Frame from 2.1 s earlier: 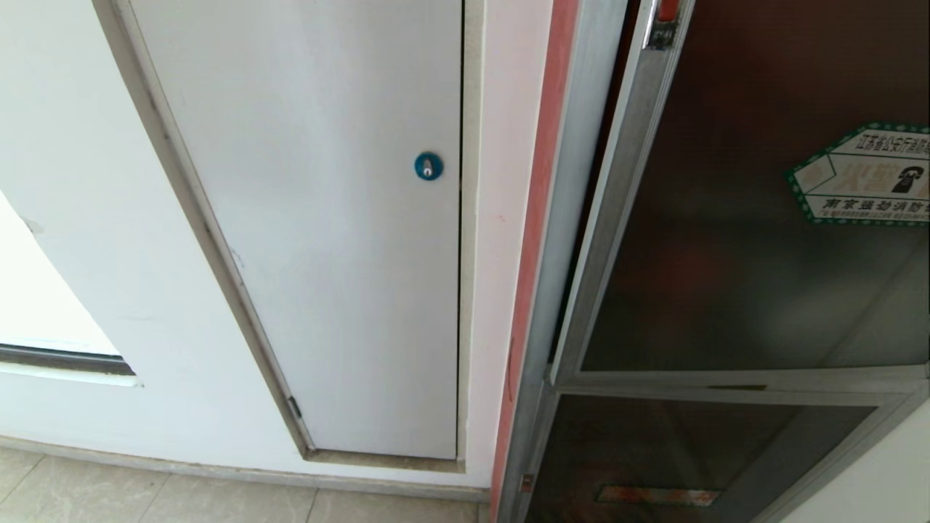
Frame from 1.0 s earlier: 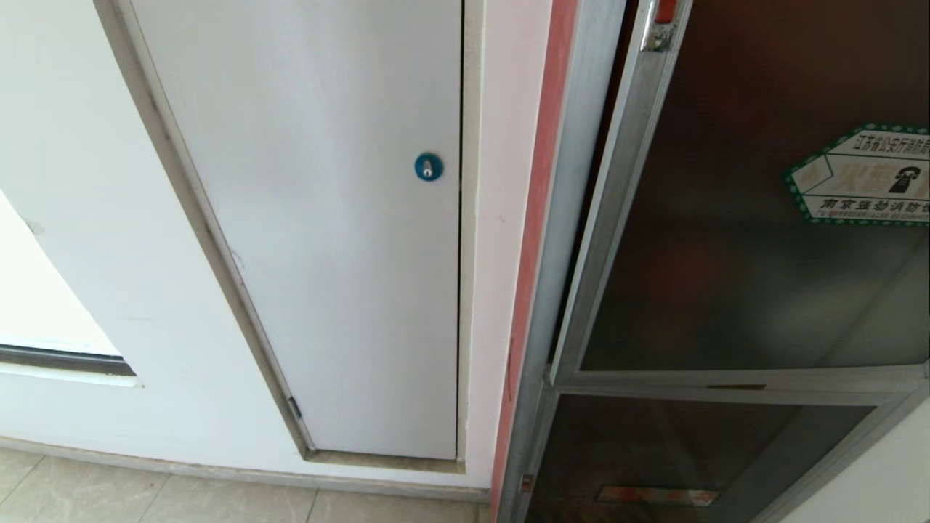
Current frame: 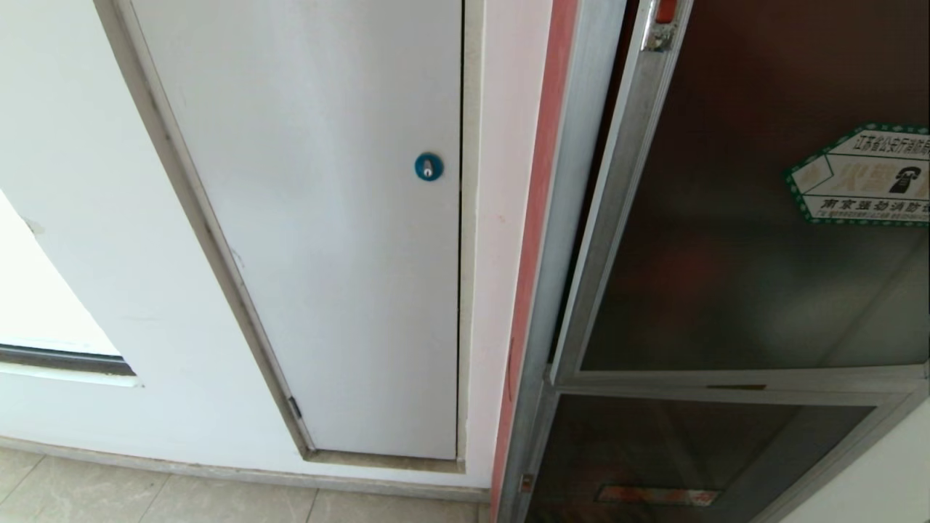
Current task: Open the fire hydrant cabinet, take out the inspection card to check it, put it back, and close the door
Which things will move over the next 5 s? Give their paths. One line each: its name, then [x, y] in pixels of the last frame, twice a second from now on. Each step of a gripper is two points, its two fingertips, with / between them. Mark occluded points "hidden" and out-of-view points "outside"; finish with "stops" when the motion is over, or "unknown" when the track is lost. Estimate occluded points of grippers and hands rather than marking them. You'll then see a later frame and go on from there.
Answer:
left gripper: outside outside outside outside outside outside outside outside [115, 400]/[121, 411] [283, 322]/[286, 333] [420, 251]/[423, 259]

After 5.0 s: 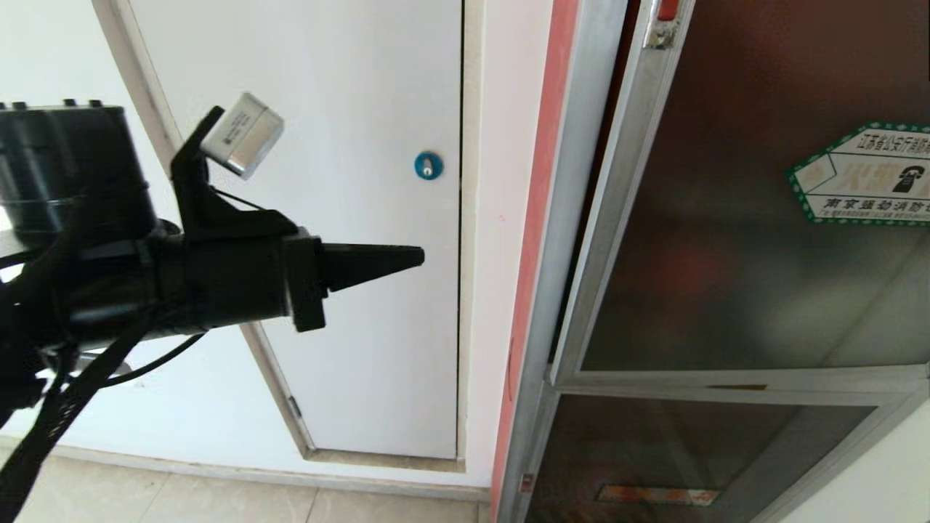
metal-framed glass cabinet door: [773, 196] [773, 196] [773, 196] [773, 196] [773, 196] [773, 196] [776, 199] [783, 206] [796, 220] [814, 273] [832, 332]
left gripper: [420, 251]/[423, 259] [503, 206]/[506, 211] [539, 216]/[542, 220] [555, 236]/[558, 240] [568, 246]/[571, 250] [578, 253]/[581, 258] [586, 258]/[589, 262] [601, 271]/[603, 275] [624, 297]/[627, 303] [663, 330]/[666, 337] [704, 364]/[707, 372]

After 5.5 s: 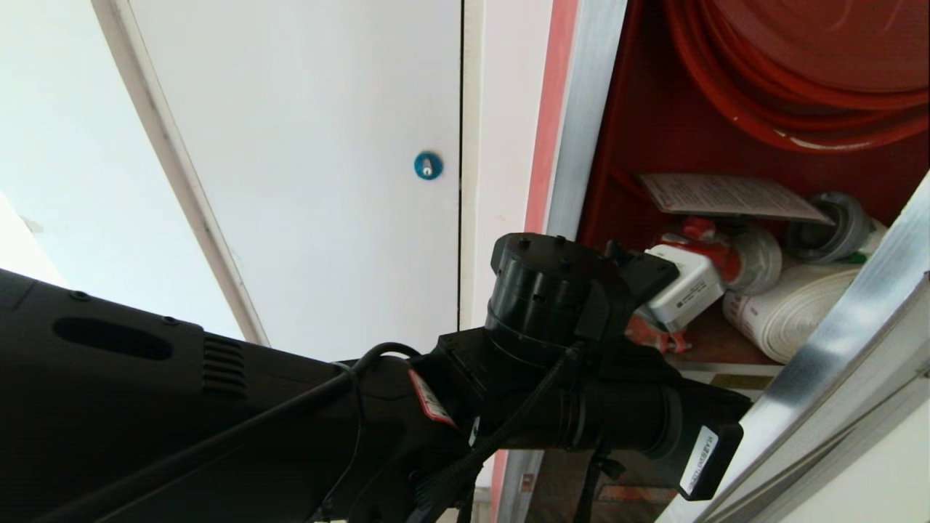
metal-framed glass cabinet door: [852, 395] [866, 416] [881, 438] [895, 461] stops
left gripper: [747, 400]/[751, 410] [795, 440]/[801, 452] [843, 481]/[851, 493] [881, 514]/[889, 522] outside outside outside [517, 376]/[520, 384] [471, 382]/[474, 390] [380, 391]/[384, 398] [281, 379]/[285, 386]

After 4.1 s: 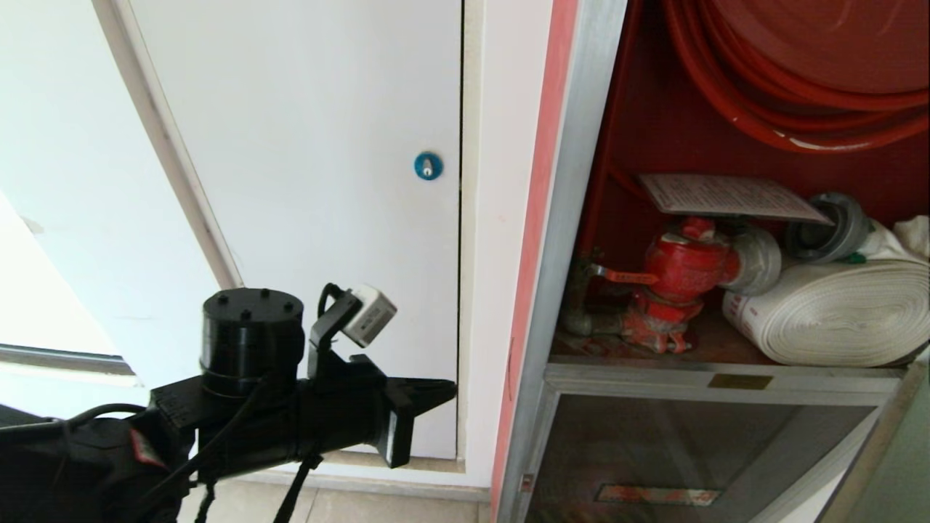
metal-framed glass cabinet door: [898, 466] [898, 466] [898, 466] [898, 466] [898, 466] [898, 466] [898, 466] [898, 466] [898, 466] [898, 466] [885, 424]
left gripper: [452, 385]/[455, 392] [354, 393]/[358, 400] [254, 373]/[259, 381] [142, 390]/[148, 397] [71, 479]/[81, 490] outside outside outside outside outside outside

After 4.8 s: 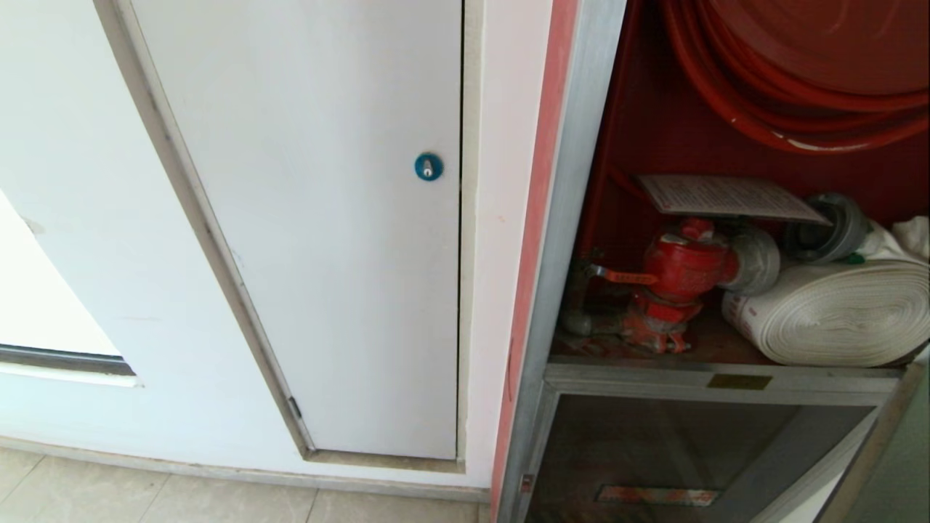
metal-framed glass cabinet door: [898, 466] [865, 361] [833, 256] [793, 184] [779, 174] stops

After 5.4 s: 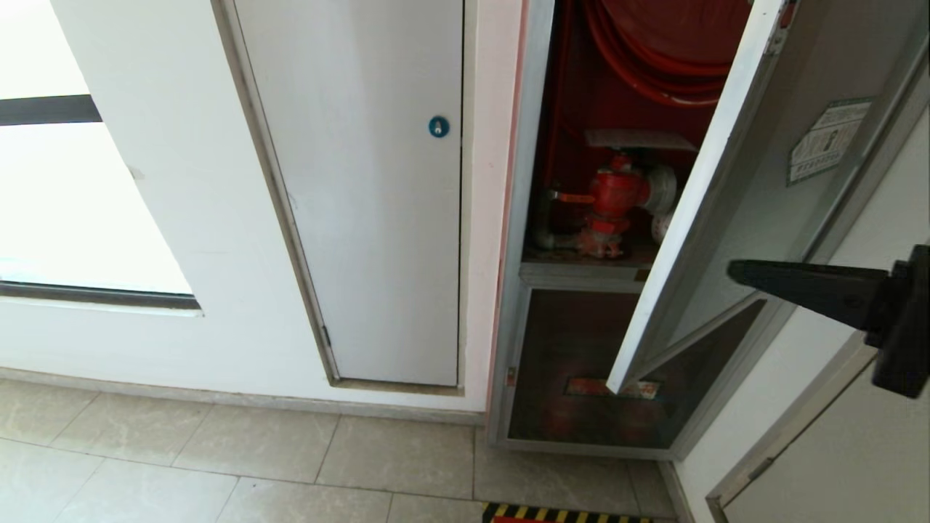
metal-framed glass cabinet door: [773, 170] [773, 170] [773, 170] [773, 170] [772, 170] [772, 170] [777, 172] [790, 182] [810, 196] [830, 221] [844, 247]
right gripper: [728, 272]/[732, 264] [655, 191]/[660, 185] [625, 137]/[631, 131] [631, 117]/[637, 113] [640, 111]/[646, 107] [661, 105]/[667, 101] [687, 101]/[693, 96] [718, 103]/[724, 99] [766, 101]/[772, 97] [824, 106]/[830, 102] outside

